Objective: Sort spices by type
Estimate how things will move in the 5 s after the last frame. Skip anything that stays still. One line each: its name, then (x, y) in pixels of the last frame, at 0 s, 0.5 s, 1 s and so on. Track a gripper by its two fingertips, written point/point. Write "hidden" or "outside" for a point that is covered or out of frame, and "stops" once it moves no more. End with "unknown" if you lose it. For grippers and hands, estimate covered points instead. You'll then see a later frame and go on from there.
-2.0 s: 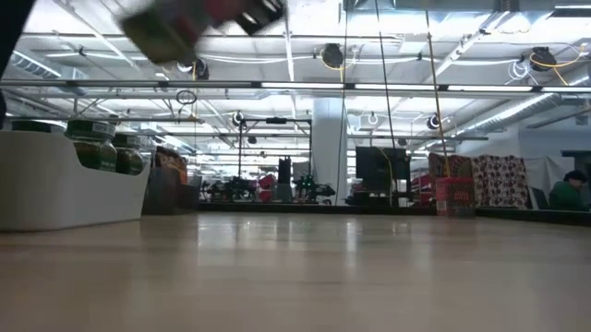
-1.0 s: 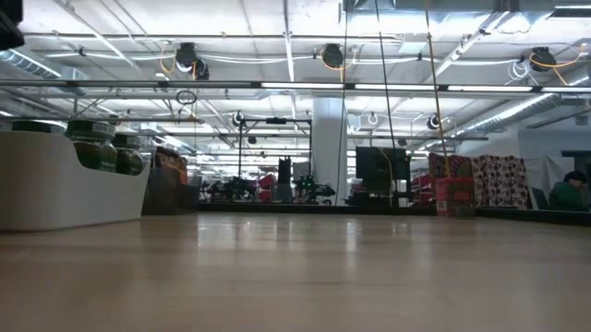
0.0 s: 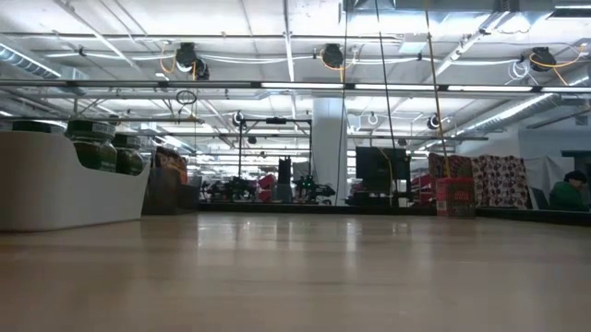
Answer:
robot's left gripper: outside outside (30, 43)/outside (246, 3)/outside (329, 21)/outside (346, 10)/outside (330, 39)/outside (316, 46)/outside (342, 25)/outside (452, 10)/outside (509, 76)/(573, 14)
robot's right gripper: outside outside outside outside outside outside outside (436, 213)/(436, 213) (430, 89)/(430, 89) outside outside

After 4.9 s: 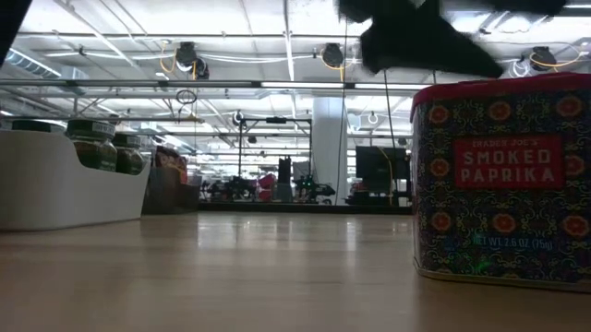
smoked paprika tin: (504, 183) (505, 183) (506, 183) (524, 107) hidden hidden hidden hidden hidden hidden hidden
robot's left gripper: (501, 76)/(561, 7) (500, 100)/(552, 48) (486, 145)/(534, 113) (489, 137)/(537, 105) outside outside outside outside outside outside outside

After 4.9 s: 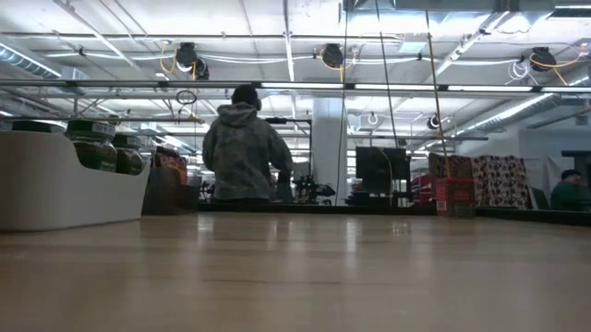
smoked paprika tin: (455, 197) (455, 197) (455, 197) (455, 197) (455, 197) (455, 197) (460, 197) (470, 197) (481, 197) (488, 197) (475, 197)
robot's left gripper: outside outside outside (251, 55)/(229, 19) (253, 82)/(233, 52) (266, 36)/outside (269, 43)/outside (275, 39)/outside (270, 27)/outside (260, 12)/outside (263, 18)/outside
robot's right gripper: outside outside (515, 24)/(515, 24) (482, 78)/(482, 78) (445, 142)/(445, 142) (448, 163)/(448, 163) (456, 195)/(456, 195) (451, 209)/(451, 209) (436, 196)/(436, 196) (495, 164)/(495, 164) (521, 202)/(521, 202)

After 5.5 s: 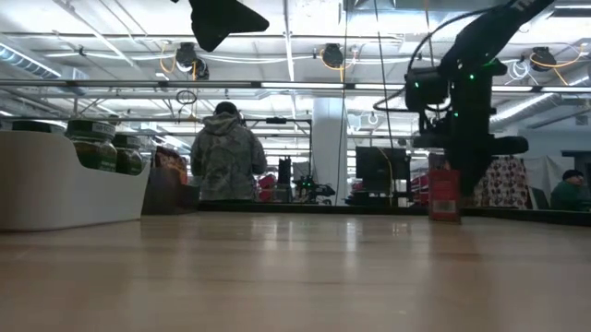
smoked paprika tin: (445, 196) (394, 194) (342, 192) (318, 192) (318, 192) (318, 192) (317, 192) (313, 192) (311, 192) (309, 184) (296, 140)
robot's left gripper: (268, 26)/outside (269, 26)/outside (273, 36)/outside (284, 90)/(299, 57) (296, 144)/(324, 127) (307, 164)/(338, 153) (316, 159)/(349, 145) (310, 178)/(342, 169) (305, 186)/(336, 178) (308, 185)/(329, 180) (310, 138)/(326, 125)
robot's right gripper: (466, 197)/(466, 197) (407, 190)/(407, 190) (361, 183)/(361, 183) (345, 145)/(345, 145) (424, 104)/(424, 104) (436, 108)/(436, 108) (436, 115)/(436, 115) (435, 117)/(435, 117) (434, 118)/(434, 118) stops

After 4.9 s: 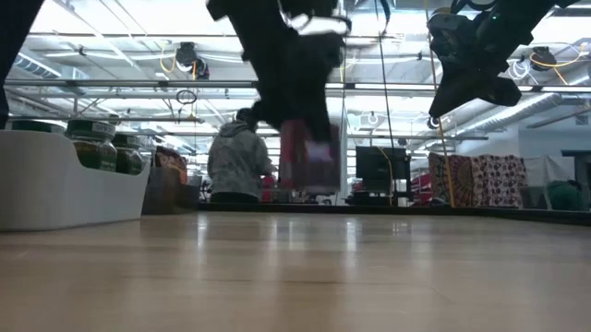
smoked paprika tin: (310, 155) (241, 79) (172, 4) hidden hidden hidden hidden hidden hidden hidden hidden
robot's left gripper: (311, 156)/(329, 147) (273, 78)/(281, 58) (197, 2)/outside outside outside outside outside outside outside outside outside
robot's right gripper: (432, 116)/(432, 116) (427, 112)/(427, 112) (415, 102)/(415, 102) (385, 101)/(385, 101) (357, 99)/(357, 99) (357, 98)/(357, 98) (357, 98)/(357, 98) (359, 101)/(359, 101) (359, 101)/(359, 101) (359, 101)/(359, 101) (356, 88)/(356, 88)

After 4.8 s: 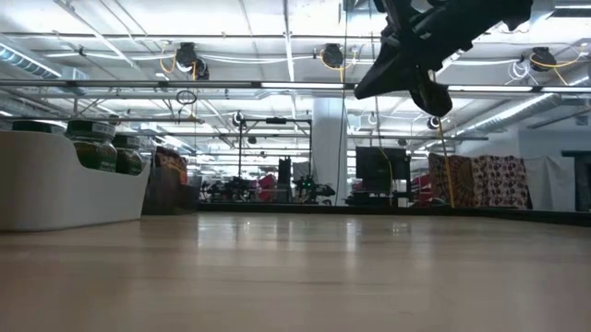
robot's left gripper: outside outside outside outside (166, 2)/outside (150, 61)/(154, 34) (152, 96)/(156, 68) (151, 100)/(154, 72) (161, 117)/(161, 88) (165, 117)/(162, 92) (165, 117)/(163, 96)
robot's right gripper: (356, 95)/(356, 95) (347, 53)/(347, 53) outside outside outside (430, 43)/(430, 43) (437, 72)/(437, 72) (446, 103)/(446, 103) (450, 121)/(450, 121) (449, 126)/(449, 126) (449, 126)/(449, 126)

